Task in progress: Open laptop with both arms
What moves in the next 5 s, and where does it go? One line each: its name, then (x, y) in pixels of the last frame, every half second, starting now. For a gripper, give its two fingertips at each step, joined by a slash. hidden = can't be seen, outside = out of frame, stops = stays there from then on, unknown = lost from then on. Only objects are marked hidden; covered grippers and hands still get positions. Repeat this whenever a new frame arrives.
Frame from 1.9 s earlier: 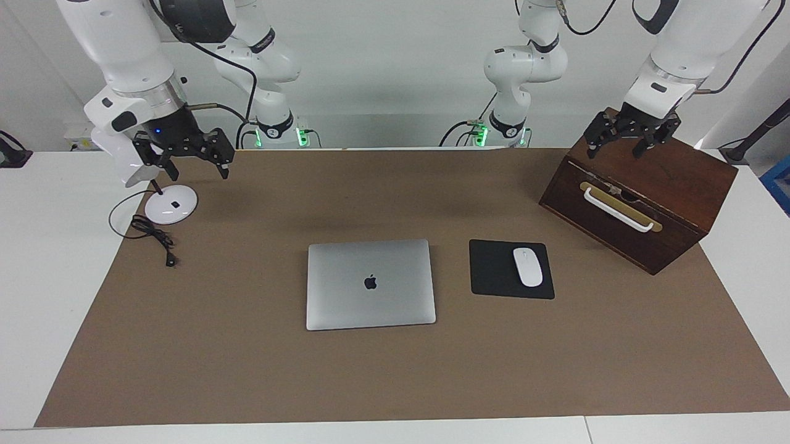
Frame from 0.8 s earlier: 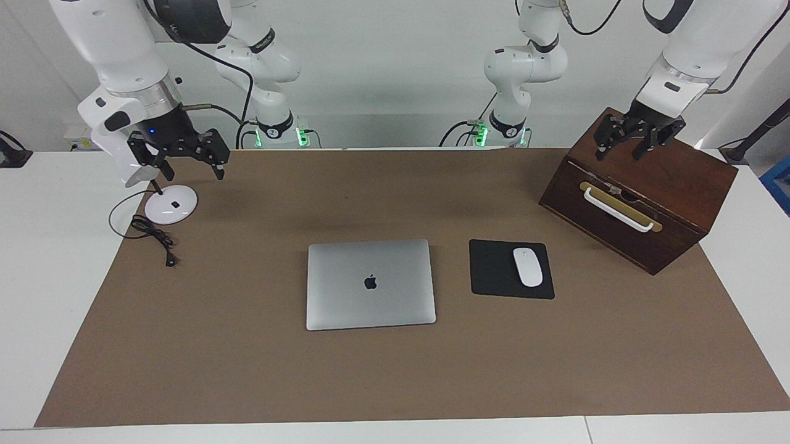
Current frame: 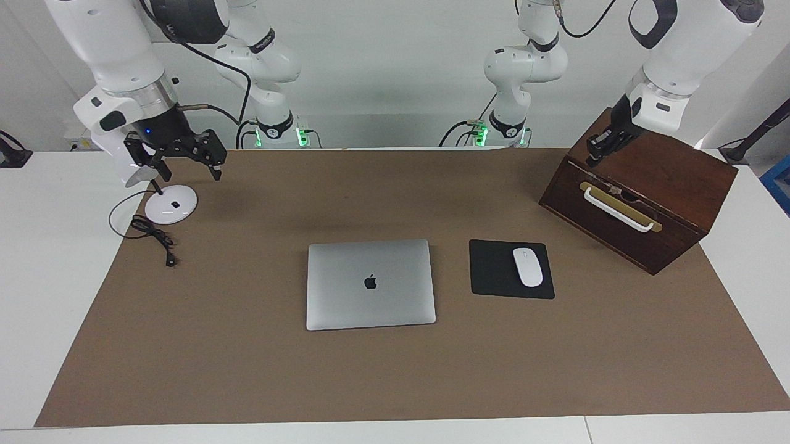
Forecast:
robot's left gripper: (592, 162)/(592, 162) (555, 170)/(556, 170) (530, 192)/(530, 192) (514, 207)/(514, 207) (486, 218)/(486, 217) (455, 223)/(455, 222) (442, 229)/(442, 228) (432, 234)/(431, 234) (424, 239)/(424, 238) (423, 243)/(423, 243) (423, 250)/(423, 249)
robot's right gripper: (170, 178)/(216, 177) (171, 178)/(218, 177) (172, 178)/(218, 177) (172, 178)/(218, 177) (172, 178)/(218, 177) (189, 178)/(236, 175) (241, 182)/(287, 173) (263, 194)/(297, 176) (295, 200)/(316, 182) (323, 206)/(336, 188) (340, 225)/(348, 205)

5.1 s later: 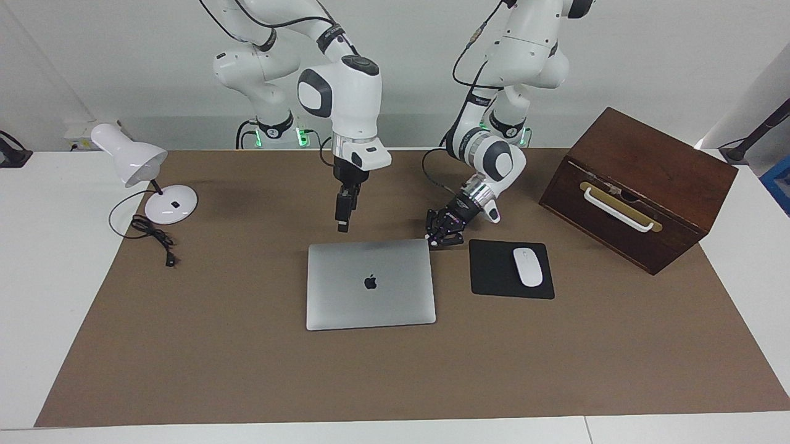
robot's right gripper: (343, 231)/(351, 210) (350, 240)/(362, 221) (362, 247)/(371, 228) (366, 252)/(373, 233) (365, 254)/(372, 236) (358, 261)/(367, 242) stops

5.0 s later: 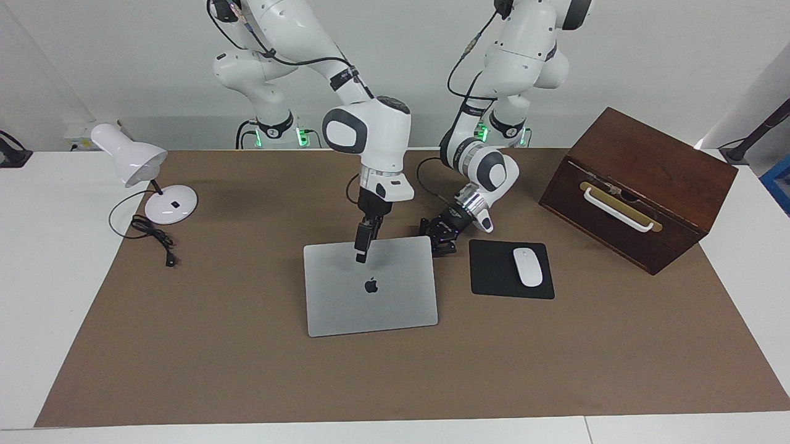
robot's right gripper: (361, 261)/(371, 244) (361, 262)/(371, 245) (361, 263)/(370, 247) (361, 264)/(370, 248) (359, 266)/(368, 251) (358, 269)/(368, 253) (359, 271)/(369, 256) (358, 274)/(368, 260) (357, 279)/(368, 265) (356, 281)/(367, 268) (352, 286)/(363, 273)

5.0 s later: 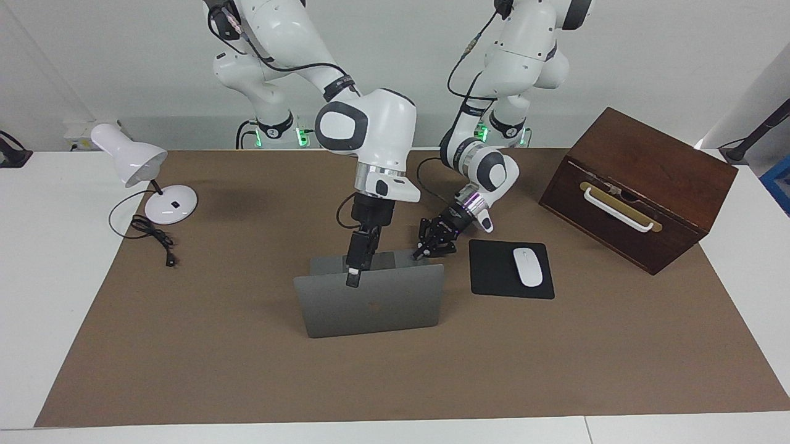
robot's left gripper: (416, 260)/(416, 260) (416, 260)/(416, 260) (416, 260)/(416, 260) (416, 260)/(416, 260) (416, 260)/(416, 260) (416, 260)/(416, 260) (417, 260)/(416, 260) (434, 272)/(434, 272) (446, 278)/(446, 278) (460, 278)/(460, 277) (500, 288)/(500, 288)
robot's right gripper: (352, 285)/(363, 272) (351, 293)/(363, 280) (350, 300)/(361, 286) (348, 300)/(359, 288) (344, 300)/(355, 287) (325, 283)/(347, 269) (316, 263)/(343, 249) (290, 242)/(327, 227) (245, 218)/(292, 205) (203, 201)/(256, 190) (199, 186)/(252, 179)

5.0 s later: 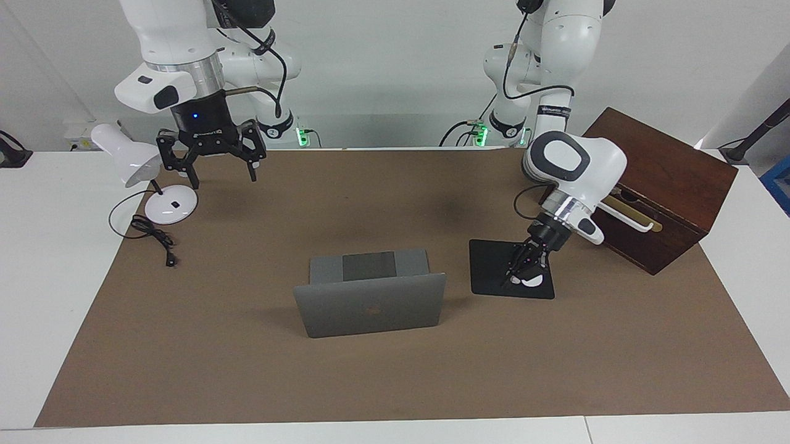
robot's left gripper: (505, 289)/(505, 289) (560, 308)/(560, 307) (596, 294)/(596, 294) (604, 256)/(604, 256) (611, 196)/(612, 196) (606, 153)/(609, 152) (606, 160)/(630, 148) (605, 178)/(635, 166) (595, 182)/(630, 175) stops
robot's right gripper: (198, 185)/(252, 179) (182, 170)/(233, 167) (171, 169)/(219, 169) (173, 161)/(220, 161) (177, 175)/(223, 176) (165, 179)/(210, 181) stops

